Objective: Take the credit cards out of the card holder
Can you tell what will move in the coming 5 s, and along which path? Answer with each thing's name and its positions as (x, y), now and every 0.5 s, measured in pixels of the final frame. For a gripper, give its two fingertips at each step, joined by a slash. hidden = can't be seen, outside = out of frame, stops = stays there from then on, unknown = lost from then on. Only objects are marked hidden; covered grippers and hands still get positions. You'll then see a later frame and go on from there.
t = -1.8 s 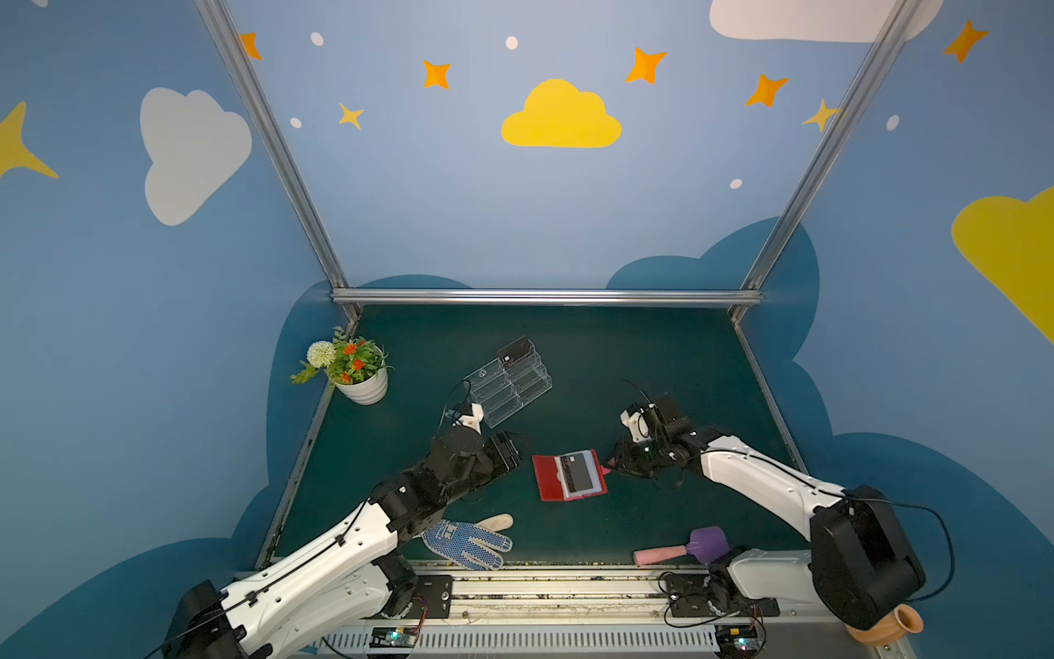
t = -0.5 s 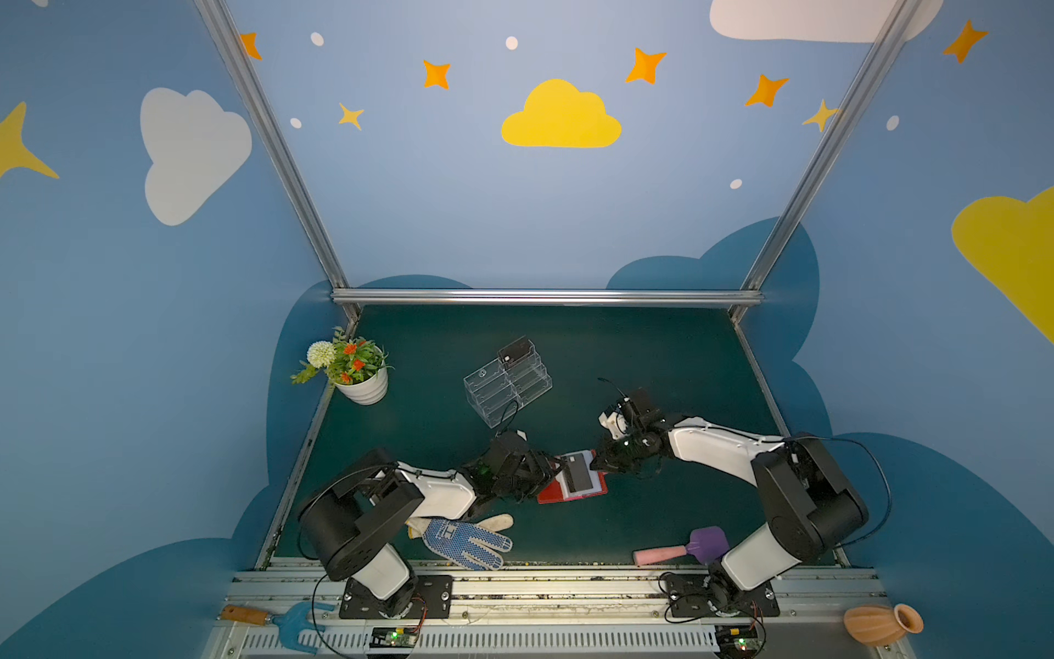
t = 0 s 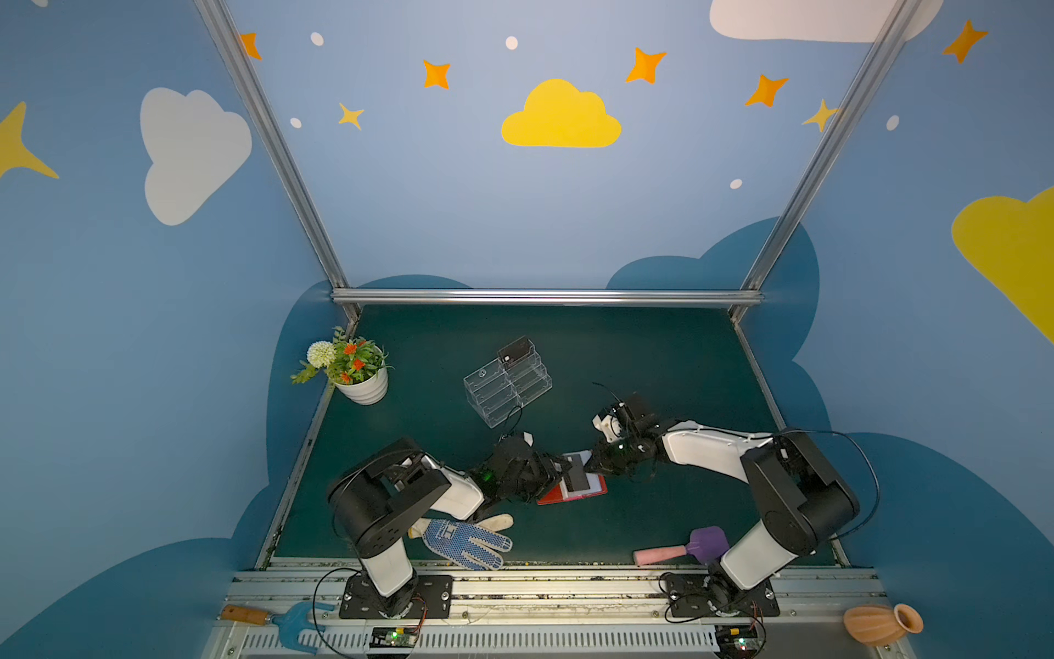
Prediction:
black credit card: (575, 471) (573, 473) (572, 473) (564, 474) (558, 473) (555, 474) (553, 474) (551, 472) (544, 462) (529, 427) (507, 366)
left gripper: (565, 463)/(567, 473) (567, 466)/(567, 473) (565, 469)/(565, 474) (557, 471)/(557, 476) (552, 471)/(552, 476) (549, 471)/(549, 476) (548, 471)/(548, 476) (545, 470)/(545, 474) (538, 460)/(538, 465) (522, 425)/(522, 430) (499, 364)/(499, 369)

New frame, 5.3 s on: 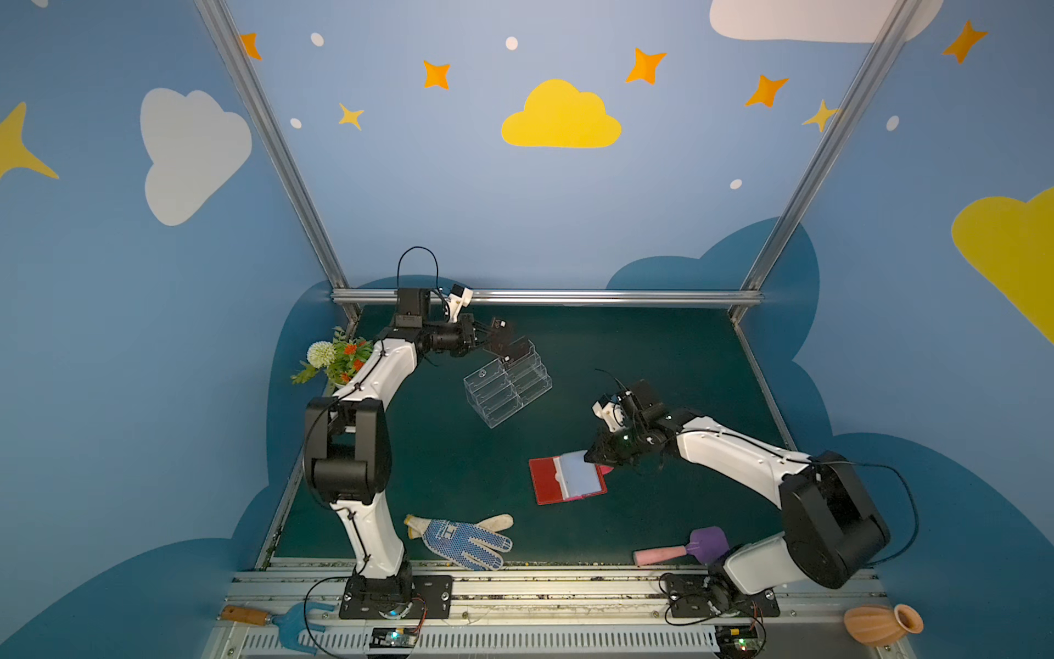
black credit card: (499, 338) (499, 334) (502, 336) (511, 342) (512, 344) (512, 338) (512, 326) (520, 325) (529, 336) (537, 348) (545, 359)
left gripper: (489, 334)/(489, 339) (490, 328)/(489, 333) (493, 329)/(491, 334) (504, 335)/(500, 338) (506, 336)/(503, 339) (507, 332)/(504, 336) (506, 321)/(504, 326) (512, 329)/(512, 334) (520, 339)/(521, 344) (529, 348)/(530, 353) (537, 358)/(538, 362)
right gripper: (585, 456)/(588, 461) (583, 459)/(587, 462) (581, 460)/(584, 464) (579, 461)/(582, 465) (578, 461)/(581, 465) (577, 453)/(580, 458) (573, 433)/(578, 440) (588, 346)/(604, 366) (575, 348)/(587, 366) (562, 350)/(570, 366) (548, 353)/(553, 366)

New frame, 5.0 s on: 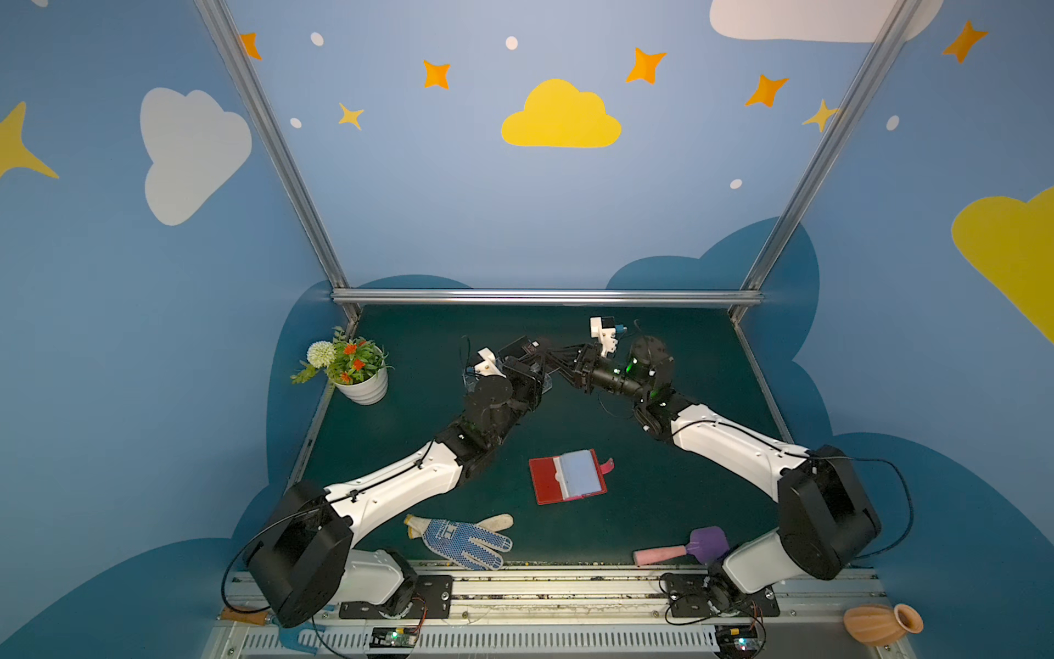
black credit card: (545, 359) (548, 364) (560, 364) (585, 376) (582, 443) (578, 451) stops
left gripper: (537, 358)/(538, 362) (535, 353)/(543, 366) (522, 339)/(527, 354) (537, 326)/(532, 349) (549, 392)/(542, 410) (570, 417)/(560, 434) (591, 420)/(583, 435) (577, 425)/(570, 437) (580, 434)/(569, 445) (586, 440)/(573, 450) (588, 443)/(576, 453)
right gripper: (548, 353)/(553, 366) (555, 361)/(557, 367) (568, 362)/(568, 367) (599, 367)/(599, 374) (589, 384)/(593, 395) (597, 392)/(602, 404) (620, 413)/(623, 423) (609, 442)/(614, 451) (597, 453)/(602, 460) stops

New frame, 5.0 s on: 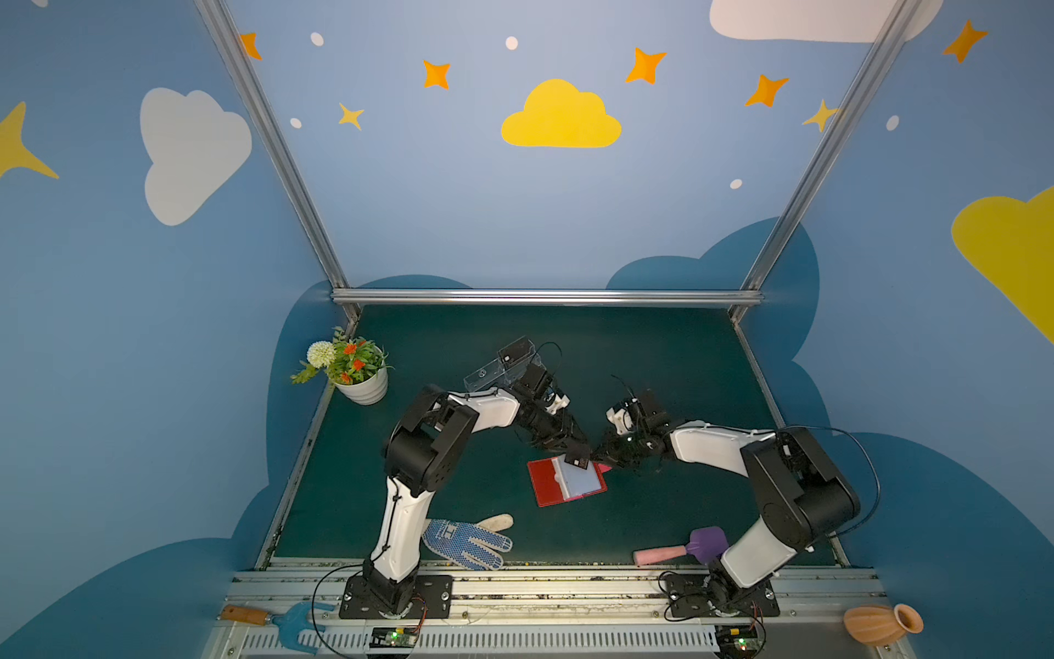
black credit card: (578, 451) (578, 451) (578, 451) (578, 451) (578, 450) (571, 445) (570, 410) (522, 333) (498, 320) (494, 330) (505, 339)
left gripper: (588, 443)/(576, 453) (587, 444)/(577, 452) (586, 445)/(578, 452) (583, 444)/(577, 450) (580, 443)/(575, 448) (570, 438)/(567, 443) (563, 404)/(562, 409) (514, 328)/(513, 333) (490, 314)/(489, 319) (486, 323)/(484, 328) (498, 331)/(495, 335)
right gripper: (593, 455)/(598, 461) (592, 455)/(597, 461) (591, 455)/(596, 461) (591, 455)/(596, 461) (590, 455)/(595, 460) (590, 455)/(595, 460) (618, 428)/(622, 438) (619, 436)/(624, 445) (615, 437)/(620, 445) (609, 436)/(614, 443) (605, 434)/(610, 441)

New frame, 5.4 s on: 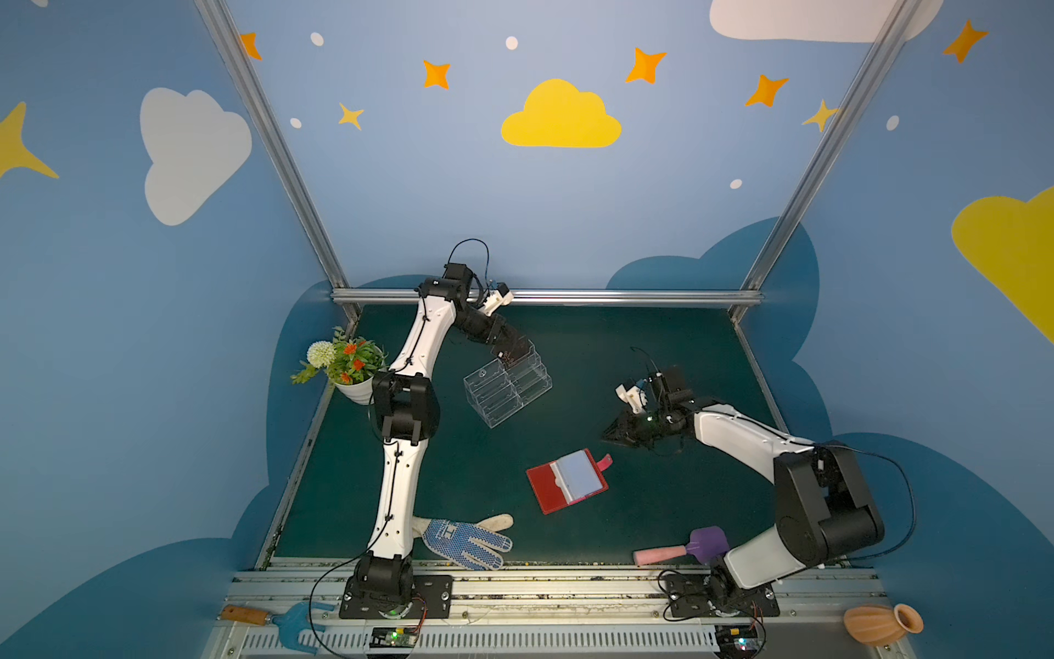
left gripper: (507, 338)/(504, 341) (509, 338)/(505, 341) (508, 337)/(505, 340) (507, 335)/(504, 338) (510, 336)/(507, 339) (512, 339)/(509, 342) (515, 341)/(510, 346) (519, 340)/(510, 346) (519, 322)/(506, 334) (494, 324)/(487, 346) (439, 383)/(449, 410)
right gripper: (601, 433)/(606, 440) (600, 433)/(604, 440) (599, 433)/(604, 440) (598, 433)/(603, 440) (598, 435)/(603, 441) (596, 435)/(601, 442) (596, 436)/(601, 442) (596, 437)/(600, 442) (595, 433)/(600, 439) (613, 423)/(616, 435) (654, 411)/(652, 433)

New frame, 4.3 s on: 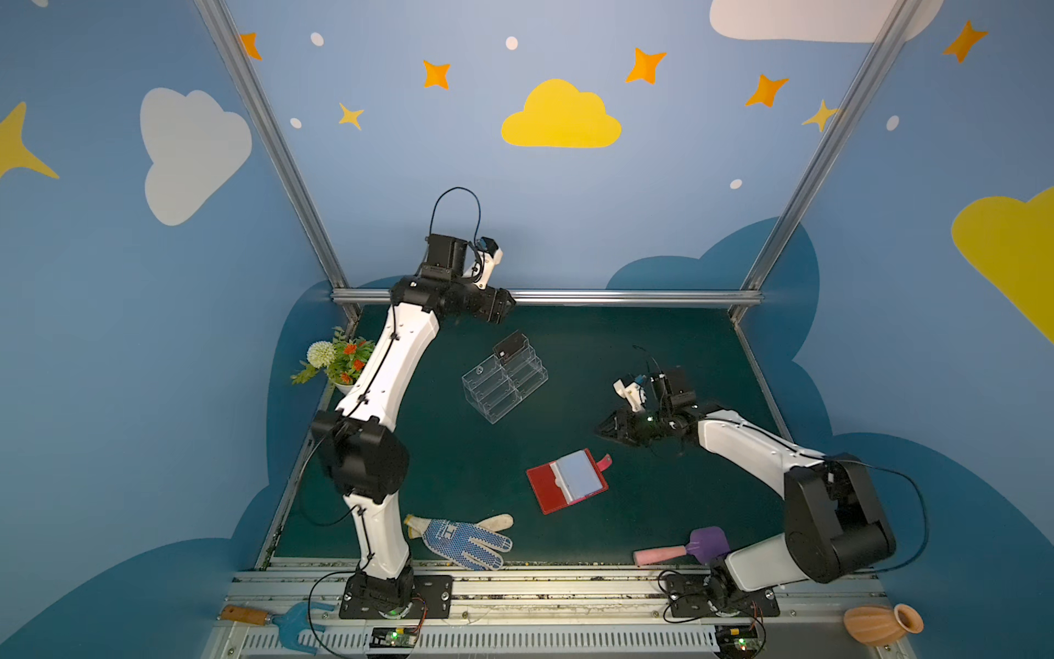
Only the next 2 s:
left gripper: (516, 300)/(502, 320) (461, 360)/(464, 384) (424, 403)/(437, 427) (421, 406)/(435, 426) (427, 394)/(440, 417)
right gripper: (596, 428)/(601, 435) (637, 416)/(637, 434) (667, 411)/(663, 435) stops

